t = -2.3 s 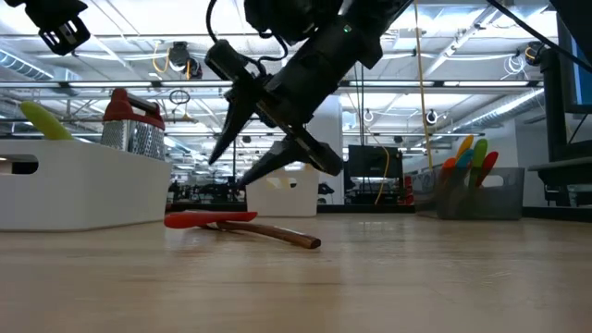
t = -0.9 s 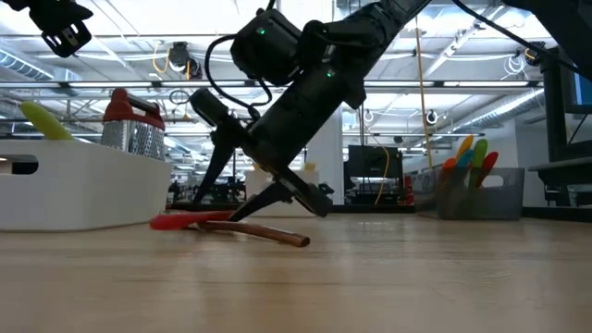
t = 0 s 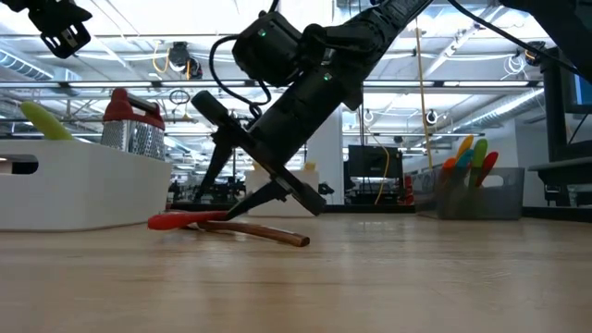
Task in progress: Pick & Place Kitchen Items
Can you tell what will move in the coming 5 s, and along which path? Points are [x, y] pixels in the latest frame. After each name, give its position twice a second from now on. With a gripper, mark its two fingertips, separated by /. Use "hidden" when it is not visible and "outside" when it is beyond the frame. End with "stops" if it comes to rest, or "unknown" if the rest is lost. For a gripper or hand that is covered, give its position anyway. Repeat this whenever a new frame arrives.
red plastic spoon: [188, 219] [186, 220] [185, 220] [193, 217] [201, 214] [203, 171] [198, 70] hidden hidden hidden hidden
robot's left gripper: [93, 21]/outside [96, 23]/outside [96, 23]/outside [96, 23]/outside [96, 23]/outside [96, 23]/outside [96, 23]/outside [115, 12]/outside outside outside outside
robot's right gripper: [197, 200]/[219, 219] [196, 197]/[213, 213] [199, 206]/[216, 221] [207, 209]/[215, 215] [211, 212]/[212, 212] [185, 178]/[185, 178] [187, 87]/[187, 87] outside outside outside outside

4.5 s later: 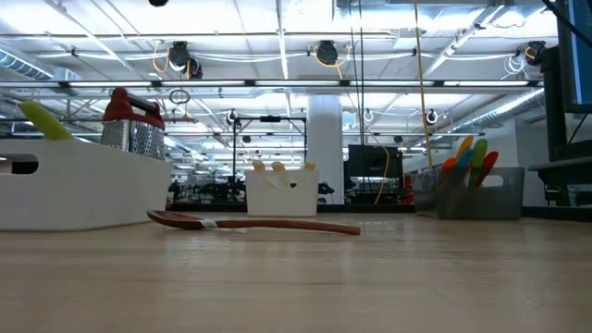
red plastic spoon: hidden hidden hidden hidden [229, 10] [215, 19] [157, 53] [62, 77] [51, 99] [50, 112] [64, 124]
robot's left gripper: outside outside outside outside outside [237, 17]/[238, 14] [176, 57]/[177, 55] [62, 84]/[65, 82] [48, 114]/[51, 113] [59, 132]/[62, 131] [68, 136]/[73, 134]
robot's right gripper: outside outside outside outside outside outside outside/[229, 19] outside/[227, 12] outside outside outside

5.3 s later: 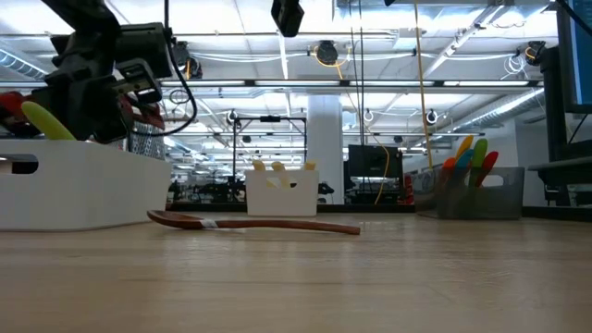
red plastic spoon: [56, 134] [61, 151] stops
brown wooden spoon: [250, 224] [250, 224] [250, 224] [250, 224] [250, 224] [250, 224] [250, 224] [254, 224] [262, 223] [270, 223] [273, 219]
robot's left gripper: [57, 153]/[65, 151] [47, 151]/[78, 140] [97, 119]/[116, 101] [164, 31]/[163, 5] [147, 1]/outside outside outside [126, 1]/outside stops
robot's right gripper: outside outside outside outside/[230, 3] [233, 15]/[241, 35] [218, 81]/[232, 98] [224, 187]/[240, 191] [243, 255]/[257, 245] [304, 290]/[305, 289] [285, 257]/[287, 256] [267, 226]/[269, 226]

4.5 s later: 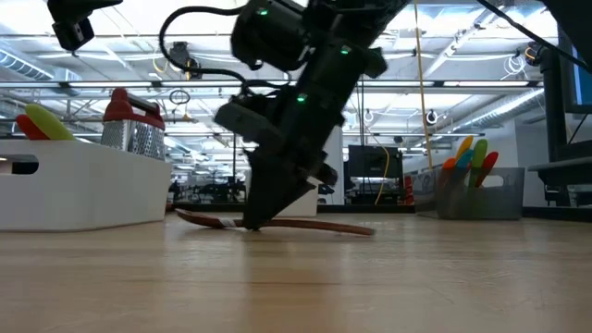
brown wooden spoon: [270, 223] [273, 219] [271, 203] [253, 131] [230, 36] hidden hidden hidden hidden hidden hidden
robot's left gripper: [124, 2]/outside [124, 2]/outside [124, 3]/outside [128, 11]/outside [167, 23]/outside outside outside outside outside outside outside
robot's right gripper: [285, 257]/[287, 256] [267, 226]/[269, 226] [251, 215]/[253, 216] [235, 137]/[237, 139] [213, 28]/[215, 31] outside outside outside outside outside outside

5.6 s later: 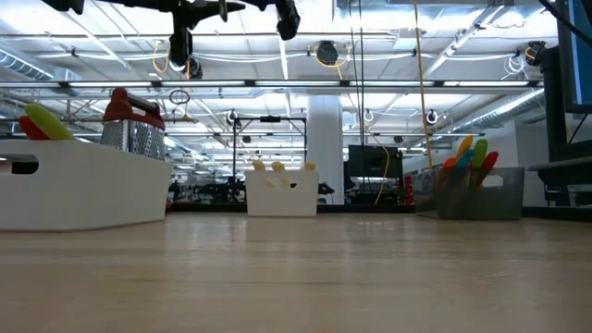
red plastic spoon: [64, 154] [64, 154] [64, 154] [64, 154] [64, 154] [64, 154] [64, 154] [64, 154] [65, 155] [69, 158] [73, 161]
brown wooden spoon: [222, 5] [218, 6] [194, 20] [155, 22] [125, 19] [69, 51] [58, 65] [51, 91] [53, 122] [65, 134] [77, 147]
robot's left gripper: [248, 5]/outside [246, 9]/[246, 6] [221, 31]/[222, 29] [170, 29]/[170, 26] [122, 17]/[123, 14] [67, 56]/[69, 54] [64, 77]/[67, 75] [62, 106]/[65, 104] [59, 137]/[63, 135] [72, 142]/[85, 137] [59, 128]/[89, 115]
robot's right gripper: outside outside [208, 6]/[222, 27] [209, 4]/[221, 24] outside outside [380, 7]/[380, 7] [416, 8]/[416, 8] [430, 7]/[430, 7] stops

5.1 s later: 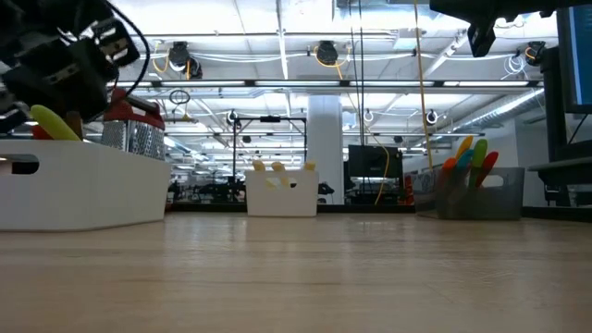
robot's left gripper: [82, 118]/[107, 103] [154, 38]/[158, 18] outside outside outside [107, 0]/outside [125, 33]/[112, 17] [123, 37]/[109, 23] [134, 53]/[120, 40] [138, 82]/[125, 71] [138, 87]/[126, 76]
robot's right gripper: [430, 7]/[430, 7] [434, 16]/[434, 16] [445, 33]/[445, 34] [446, 32]/[446, 33] [442, 15]/[442, 16] [441, 11]/[441, 11] [436, 45]/[436, 46] [460, 49]/[460, 50] [460, 63]/[460, 63] [457, 99]/[457, 99] [457, 99]/[457, 99]

